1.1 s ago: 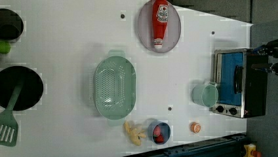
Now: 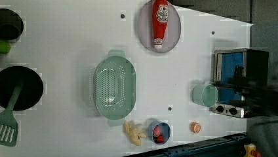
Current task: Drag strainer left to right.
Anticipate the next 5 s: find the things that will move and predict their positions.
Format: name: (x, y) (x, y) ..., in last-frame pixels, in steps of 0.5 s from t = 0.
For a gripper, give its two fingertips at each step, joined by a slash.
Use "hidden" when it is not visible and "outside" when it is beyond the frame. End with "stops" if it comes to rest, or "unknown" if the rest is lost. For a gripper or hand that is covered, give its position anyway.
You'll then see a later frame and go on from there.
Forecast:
green strainer: (114, 88) (114, 88) (114, 88) (114, 88) (117, 88) (124, 88) (133, 87) (141, 86) (154, 85) (169, 83) (178, 84)
robot gripper: (210, 85)/(226, 102) (138, 89)/(153, 108) (118, 81)/(126, 104) (115, 77)/(120, 98) (121, 76)/(125, 97) (128, 76)/(132, 96) (136, 76)/(138, 96) (144, 76)/(146, 95) (156, 74)/(158, 93) (171, 73)/(173, 91) (179, 74)/(181, 91)

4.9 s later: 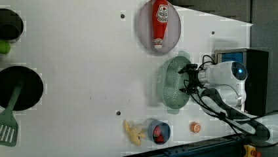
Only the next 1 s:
green strainer: (176, 83) (184, 86) (186, 87)
robot gripper: (178, 72)/(179, 90) (185, 77)/(187, 94) (186, 76)/(190, 93)

